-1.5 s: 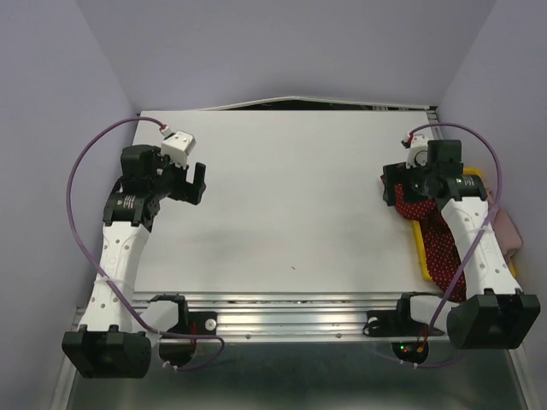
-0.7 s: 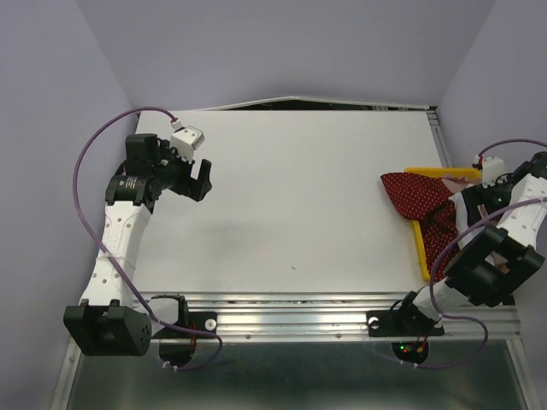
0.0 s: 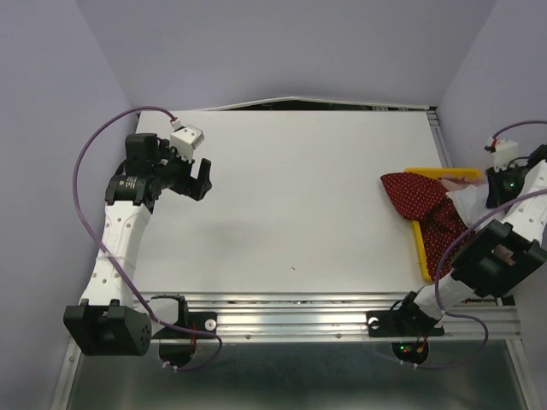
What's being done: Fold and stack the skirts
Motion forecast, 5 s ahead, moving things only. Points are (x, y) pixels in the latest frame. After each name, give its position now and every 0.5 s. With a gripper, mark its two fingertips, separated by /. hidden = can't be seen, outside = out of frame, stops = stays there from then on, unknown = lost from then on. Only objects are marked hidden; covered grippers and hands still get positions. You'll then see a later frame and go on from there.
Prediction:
white skirt: (475, 209) (404, 213) (332, 216) (299, 218) (300, 217) (300, 216) (292, 205) (275, 190) (275, 190) (275, 190) (275, 194)
robot's left gripper: (186, 171)/(211, 185) (167, 156)/(194, 162) (164, 164)/(190, 170) (192, 178)/(212, 189) (238, 160)/(253, 167) (266, 177)/(272, 179) (241, 167)/(241, 167) (207, 171)/(219, 172) (251, 186)/(253, 197) (268, 204)/(264, 215) (260, 222)/(260, 222)
robot's right gripper: (487, 207)/(488, 206) (401, 132)/(402, 131) (286, 215)/(294, 203) (293, 195)/(306, 182) (330, 184)/(345, 178) (331, 184)/(335, 183) (330, 148)/(330, 148) (319, 157)/(337, 153) (310, 190)/(320, 186) (313, 204)/(322, 201) (314, 204)/(323, 201)

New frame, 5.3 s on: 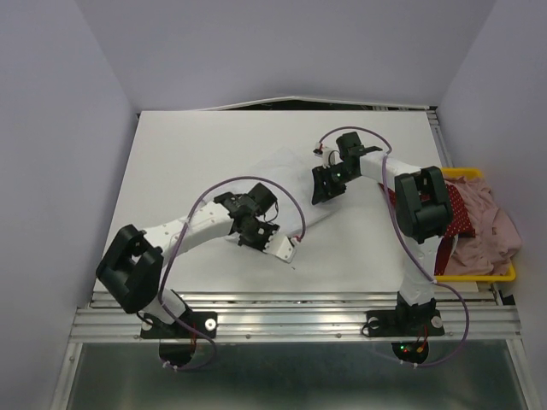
white skirt: (273, 201) (273, 205) (273, 205) (273, 205) (273, 205) (267, 201) (256, 195) (255, 196) (259, 198) (264, 202) (264, 202)
robot's left gripper: (261, 243)/(260, 244) (257, 236)/(256, 242) (205, 195)/(209, 197) (201, 197)/(206, 198) (212, 204)/(216, 204) (206, 191)/(206, 191) (193, 169)/(200, 171) (193, 160)/(198, 163) (206, 170)/(209, 171) (199, 173)/(207, 183) (217, 238)/(219, 246)
robot's right gripper: (315, 203)/(323, 200) (318, 203)/(327, 199) (280, 241)/(284, 230) (263, 266)/(266, 247) (264, 254)/(265, 253) (264, 255)/(264, 254) (246, 271)/(250, 244) (285, 204)/(294, 193) (291, 218)/(299, 209) (301, 220)/(310, 205) (321, 249)/(322, 234)

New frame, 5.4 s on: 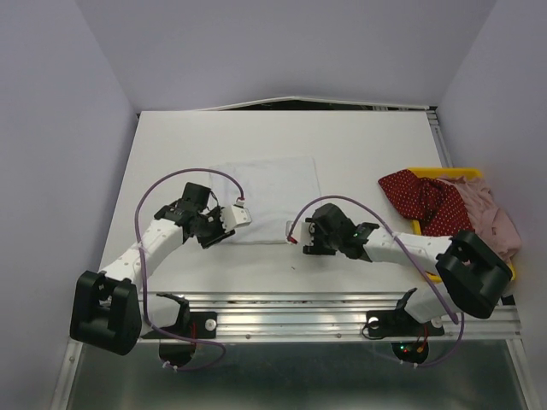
white skirt: (264, 202) (265, 202) (267, 207) (269, 218) (268, 221) (265, 215) (264, 206) (266, 203) (265, 200) (262, 197) (256, 213)
robot's left gripper: (217, 233)/(220, 241) (214, 239)/(216, 248) (214, 243)/(214, 243) (210, 242)/(210, 242) (212, 229)/(212, 229) (205, 203)/(205, 203) (213, 190)/(213, 191) (197, 172)/(208, 182) (219, 213)/(225, 218) (208, 194)/(216, 199) (208, 163)/(219, 171)
robot's right gripper: (319, 243)/(321, 227) (312, 234)/(312, 232) (315, 242)/(315, 242) (316, 253)/(316, 253) (317, 220)/(317, 220) (312, 201)/(312, 201) (310, 195)/(311, 188) (310, 179)/(321, 164) (310, 206)/(316, 200) (300, 227)/(305, 220) (282, 200)/(287, 195)

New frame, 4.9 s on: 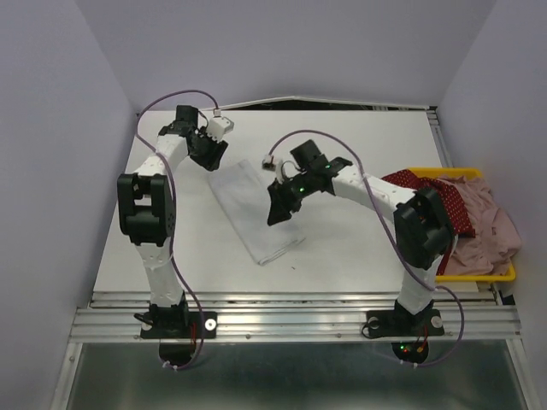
robot's left gripper: (208, 160)/(219, 168) (238, 204)/(245, 213) (283, 213)/(279, 227) (297, 232)/(291, 240) (291, 242)/(286, 247) (287, 246)/(287, 246) (290, 243)/(290, 243) (296, 239)/(296, 239) (295, 227)/(290, 235) (247, 151)/(250, 155) (248, 152)/(254, 154)
robot's right gripper: (268, 224)/(273, 217) (294, 222)/(299, 220) (298, 238)/(299, 238) (297, 242)/(297, 242) (297, 244)/(297, 244) (297, 245)/(297, 245) (297, 246)/(297, 246) (297, 246)/(297, 246) (301, 248)/(303, 248) (298, 234)/(306, 232) (286, 242)/(293, 241)

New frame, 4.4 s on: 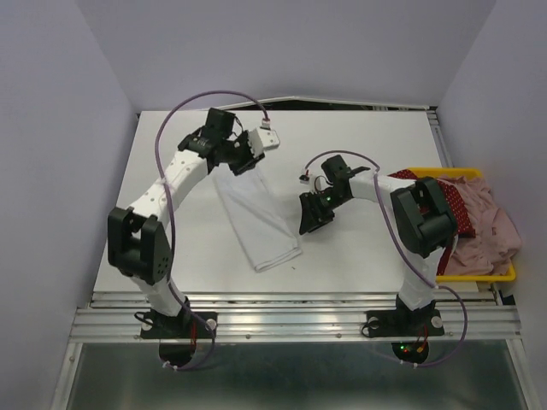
robot's left gripper: (254, 161)/(256, 167) (248, 152)/(253, 154) (253, 172)/(260, 174) (255, 179)/(262, 181) (259, 171)/(266, 173) (259, 180)/(266, 182) (261, 186)/(264, 187) (264, 188)/(264, 188) (271, 178)/(271, 178) (254, 167)/(276, 176) (239, 175)/(255, 199)
robot's right gripper: (299, 234)/(307, 232) (287, 241)/(295, 239) (286, 245)/(289, 244) (285, 246)/(288, 246) (284, 247)/(287, 247) (284, 248)/(287, 247) (285, 248)/(287, 247) (285, 248)/(287, 248) (284, 251)/(286, 250) (281, 252)/(288, 251) (287, 240)/(294, 238)

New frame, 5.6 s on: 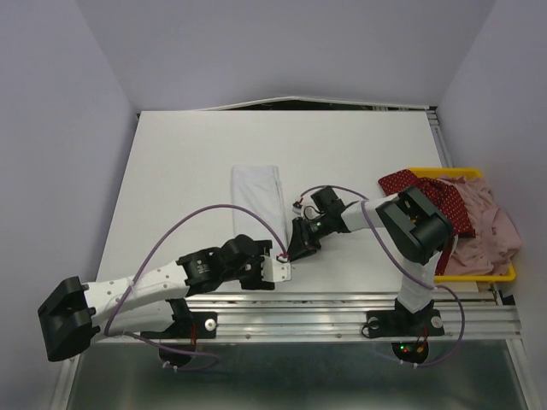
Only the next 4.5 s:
white skirt: (260, 220) (260, 218) (258, 215) (259, 218) (262, 227) (265, 235) (266, 238) stops
robot's left gripper: (263, 249)/(265, 274) (264, 255)/(264, 274) (263, 251)/(264, 263) (264, 259)/(264, 259) (266, 272)/(266, 273) (267, 281)/(267, 281) (271, 278)/(271, 278) (271, 239)/(271, 239) (263, 222)/(263, 222) (262, 214)/(262, 215)
robot's right gripper: (285, 259)/(288, 260) (282, 256)/(282, 256) (281, 245)/(281, 245) (282, 233)/(292, 242) (274, 170)/(287, 166) (271, 185)/(280, 179) (266, 197)/(268, 193) (265, 213)/(265, 211) (264, 220)/(264, 219) (263, 220)/(264, 219)

